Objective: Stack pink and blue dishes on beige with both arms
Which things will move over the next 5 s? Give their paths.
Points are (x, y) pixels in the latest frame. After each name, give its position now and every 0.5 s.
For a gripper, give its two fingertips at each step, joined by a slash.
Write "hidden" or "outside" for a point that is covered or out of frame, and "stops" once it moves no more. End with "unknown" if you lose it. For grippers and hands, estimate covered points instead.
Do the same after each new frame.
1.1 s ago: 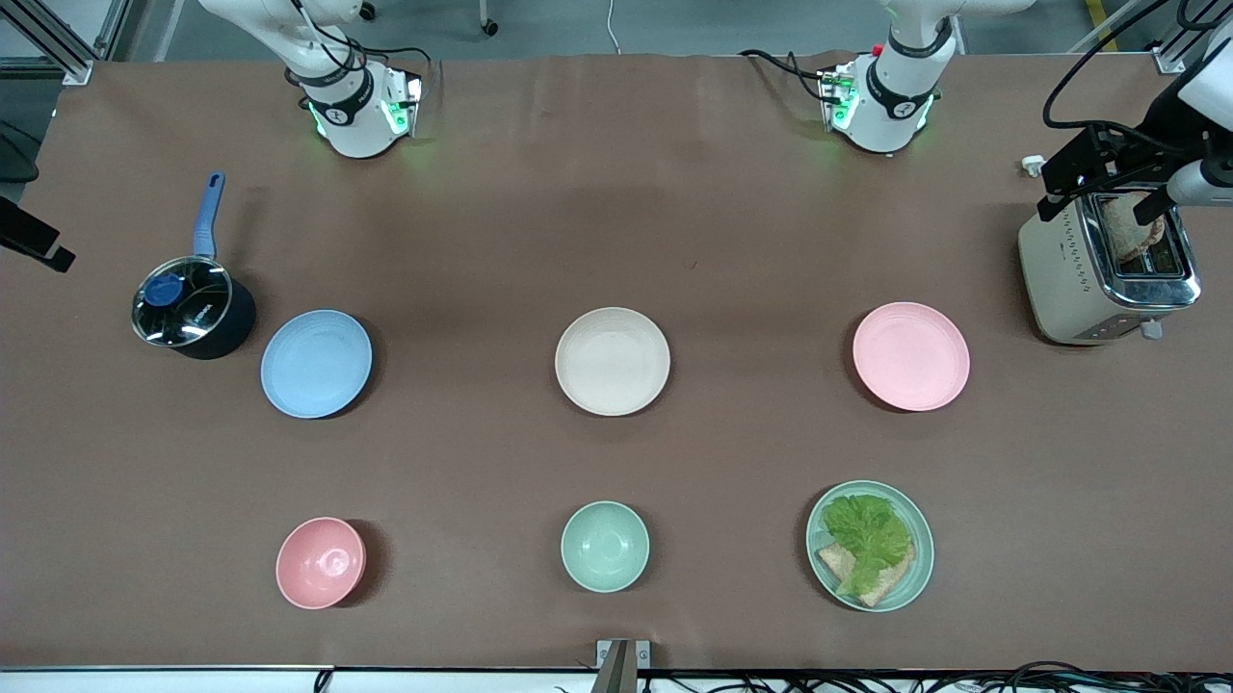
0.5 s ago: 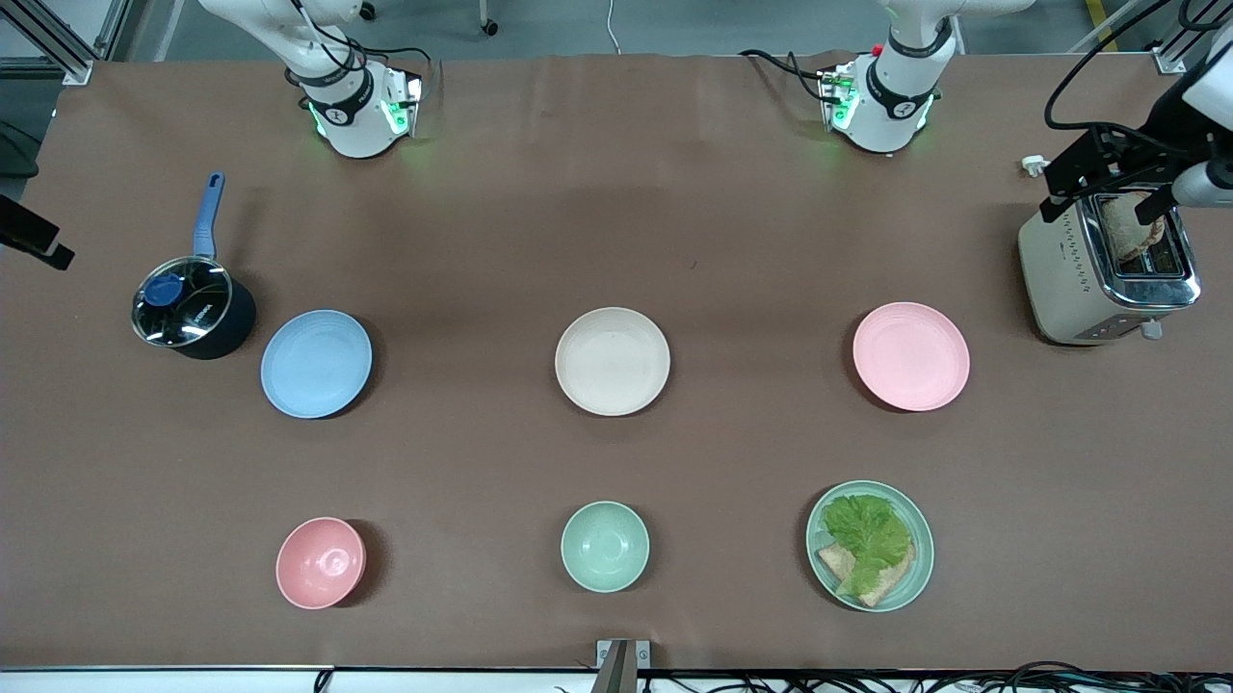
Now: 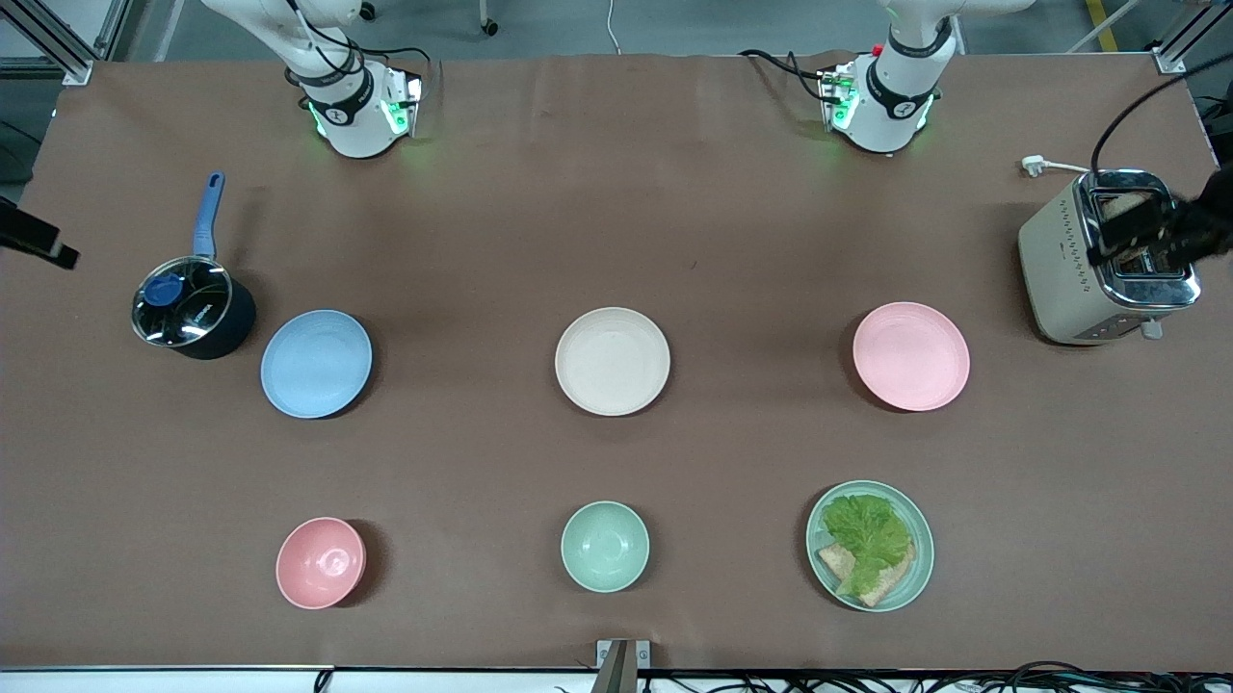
blue plate: (316, 364) (316, 364) (316, 364) (316, 364) (318, 369) (320, 374) (322, 379) (423, 386) (509, 375) (559, 358) (585, 358)
pink plate: (911, 356) (910, 356) (909, 356) (907, 356) (826, 355) (744, 354) (663, 352) (631, 354) (622, 357) stops
robot's left gripper: (1093, 262)/(1166, 265) (1012, 340)/(1064, 352) (962, 370)/(1005, 380) (947, 374)/(963, 377) (955, 379)/(958, 380) (832, 362)/(835, 362) (713, 351)/(716, 351) (679, 355)/(689, 355) (670, 371)/(712, 370) (783, 380)/(845, 376) (962, 362)/(1042, 361)
robot's right gripper: (3, 258)/(76, 264) (132, 330)/(174, 337) (219, 356)/(253, 357) (255, 358)/(276, 359) (275, 357)/(285, 358) (275, 363)/(278, 364) (274, 371)/(277, 371) (374, 378)/(377, 379) (442, 366)/(445, 366) (522, 347)/(525, 347) (545, 343)/(548, 343)

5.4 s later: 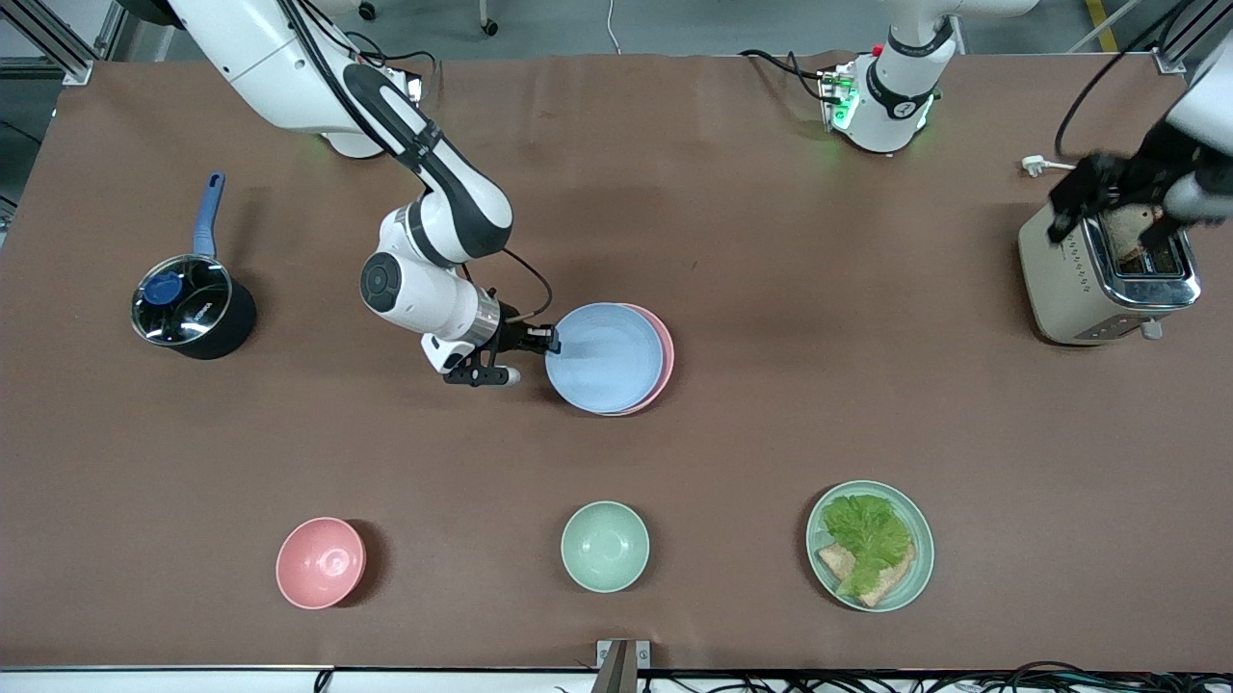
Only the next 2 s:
robot's left gripper: (1053, 243)/(1138, 248) (1078, 222)/(1166, 226) (1090, 243)/(1183, 246) (1078, 219)/(1170, 219) (1075, 227)/(1166, 227)
robot's right gripper: (544, 348)/(557, 347) (485, 372)/(530, 371) (291, 389)/(350, 391) (128, 345)/(196, 357) (44, 246)/(122, 261)

